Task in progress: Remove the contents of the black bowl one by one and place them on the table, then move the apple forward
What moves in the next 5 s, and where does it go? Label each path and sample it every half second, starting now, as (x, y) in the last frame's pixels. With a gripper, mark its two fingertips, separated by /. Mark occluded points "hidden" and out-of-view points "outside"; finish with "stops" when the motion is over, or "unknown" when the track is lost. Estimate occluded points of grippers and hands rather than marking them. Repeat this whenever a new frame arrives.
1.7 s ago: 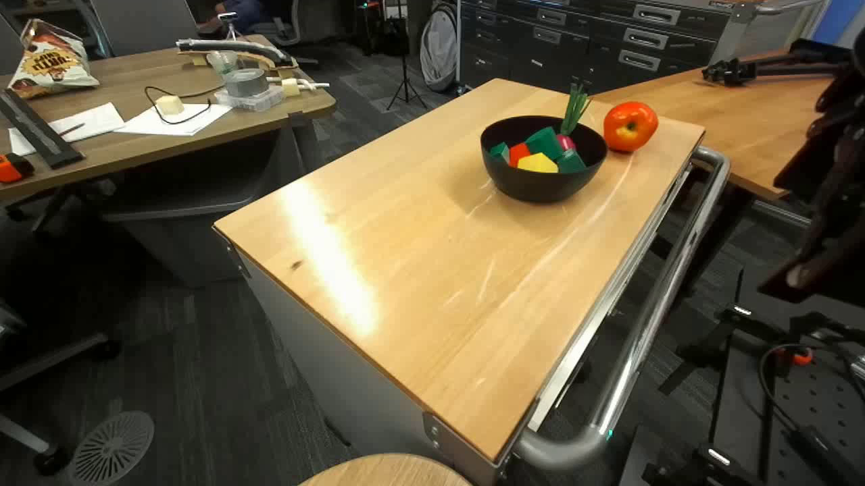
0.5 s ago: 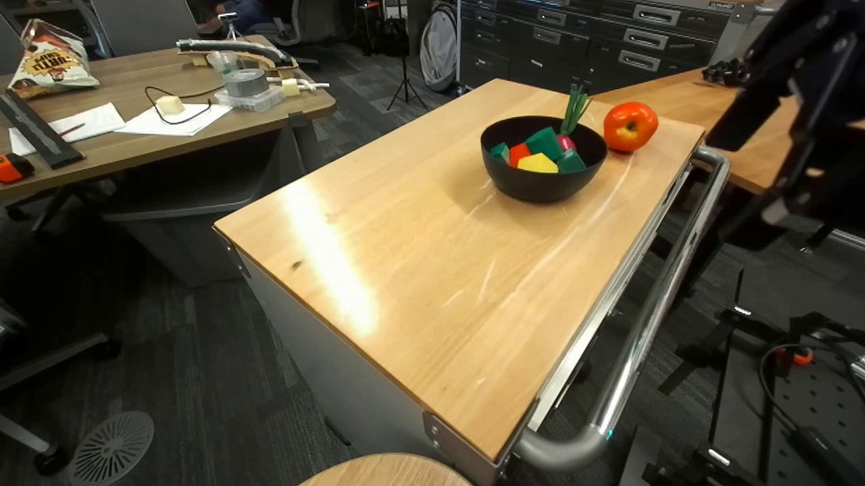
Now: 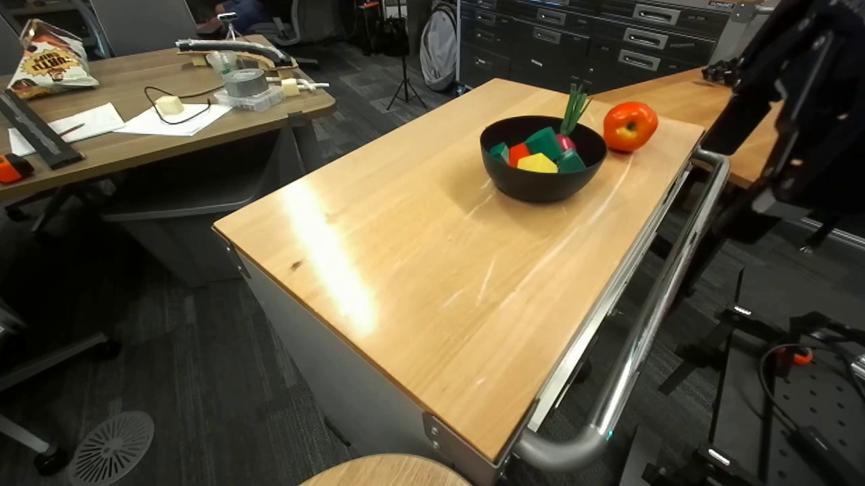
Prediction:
red toy radish with green leaves: (569, 130) (569, 130) (569, 130) (569, 130) (569, 130) (569, 130) (569, 128) (566, 125) (496, 144) (426, 163) (364, 180)
gripper: (712, 151)/(729, 231) (665, 43)/(647, 95) (597, 42)/(568, 77) (586, 52)/(557, 87) (584, 75)/(554, 108) (574, 93)/(558, 110) (565, 102)/(564, 102) (562, 95)/(562, 95) (520, 41)/(520, 41) (418, 75)/(418, 76) (335, 135)/(334, 136)

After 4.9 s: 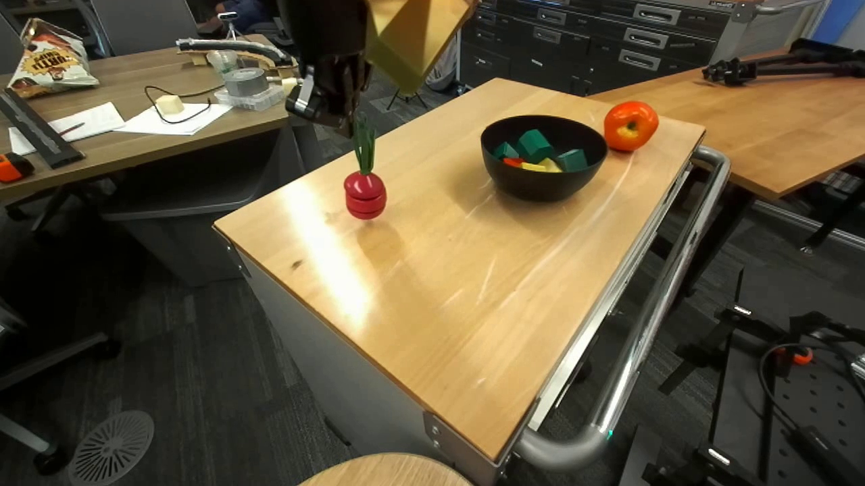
red toy radish with green leaves: (365, 180) (355, 182) (346, 185) stops
gripper: (343, 132)/(342, 133) (320, 140)/(319, 143) (389, 86)/(369, 122) outside/(510, 17) outside/(548, 22) (567, 30)/(516, 40) (565, 43)/(516, 55) (563, 90)/(518, 106) (570, 121)/(528, 137) (557, 156)/(524, 170) (548, 156)/(529, 164)

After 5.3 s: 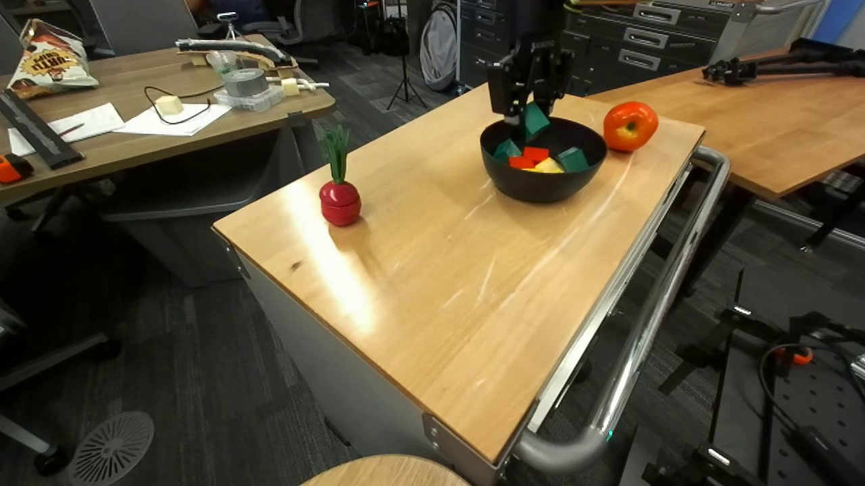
green block: (532, 120) (460, 90) (412, 151) (412, 143) (411, 137) (418, 145) stops
gripper: (538, 136)/(519, 143) (465, 103)/(447, 118) (421, 155)/(406, 173) (419, 154)/(404, 170) (422, 144)/(405, 157) (429, 155)/(412, 167) (437, 142)/(408, 162) (467, 90)/(428, 118) (501, 62)/(465, 91) (507, 28)/(455, 54) outside

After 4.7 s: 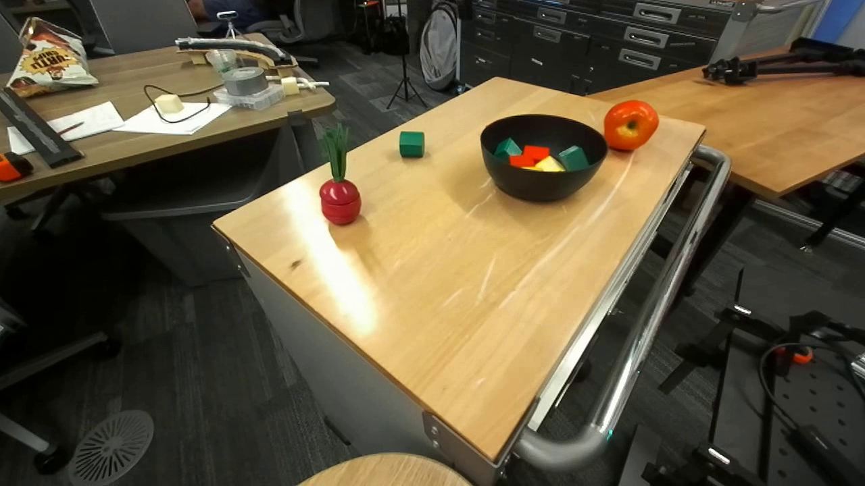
gripper: outside/(469, 22) outside/(514, 0) outside/(514, 23) (558, 36)/(531, 68) (551, 71)/(530, 100) (547, 101)/(529, 132) (542, 138)/(526, 169) (545, 152)/(528, 183) (539, 162)/(525, 184) (526, 168)/(523, 171) (506, 127)/(499, 129)

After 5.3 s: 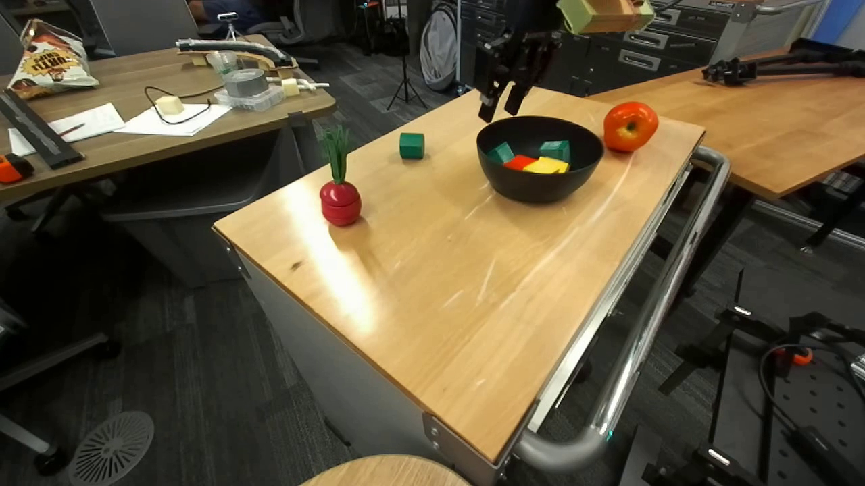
red block: (522, 166) (519, 166) (519, 164) (519, 161) (517, 145) (495, 136) (466, 131) (444, 188) (426, 231) stops
gripper: (509, 115)/(485, 122) (522, 130)/(484, 147) (526, 152)/(491, 173) (520, 161)/(498, 175) (513, 154)/(497, 164) (477, 60)/(459, 70) (439, 97)/(423, 116) (441, 194)/(428, 215) (412, 220)/(390, 244) (427, 89)/(377, 118) outside/(499, 15)

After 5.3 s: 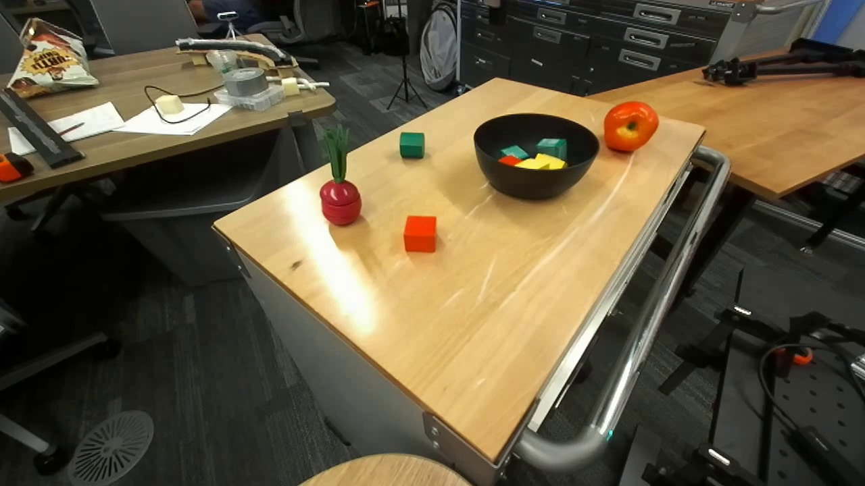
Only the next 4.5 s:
gripper: outside/(499, 27) (543, 63)/(521, 88) (548, 80)/(528, 103) (553, 128)/(548, 155) (557, 142)/(551, 169) (558, 132)/(546, 160) (561, 143)/(549, 175) (554, 160)/(547, 181) (530, 145)/(529, 147) (527, 122)/(515, 133)

